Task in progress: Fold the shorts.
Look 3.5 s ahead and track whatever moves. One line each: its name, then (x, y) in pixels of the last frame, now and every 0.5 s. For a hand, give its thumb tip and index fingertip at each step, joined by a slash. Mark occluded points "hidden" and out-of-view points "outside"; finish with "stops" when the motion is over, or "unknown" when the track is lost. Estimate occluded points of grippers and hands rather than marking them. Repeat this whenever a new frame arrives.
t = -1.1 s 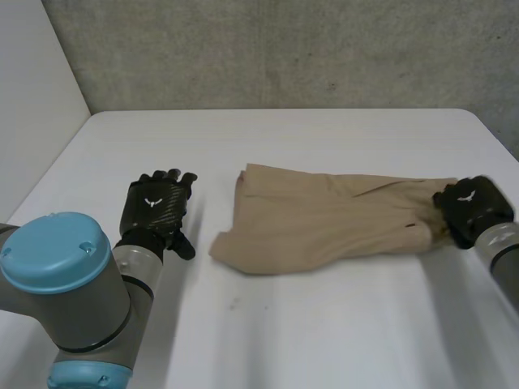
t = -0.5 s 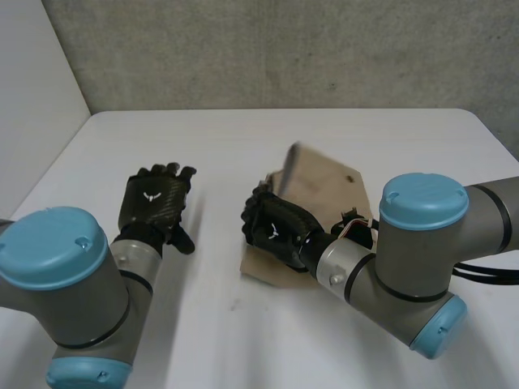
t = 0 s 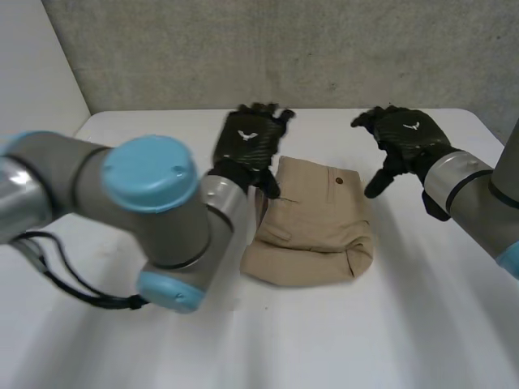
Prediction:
khaki shorts: (311, 225) (311, 225) (305, 225) (297, 230) (296, 236) (297, 241) stops
left robot hand: (275, 194)/(290, 113) (277, 230)/(292, 176) (263, 245)/(280, 200) (251, 269)/(270, 220) (257, 256)/(276, 197) (267, 234)/(285, 164) (259, 254)/(271, 188) (252, 270)/(260, 207)
right robot hand: (369, 194)/(353, 124) (369, 219)/(351, 156) (369, 220)/(351, 159) (346, 232)/(321, 170) (340, 246)/(313, 187) (339, 260)/(313, 205) stops

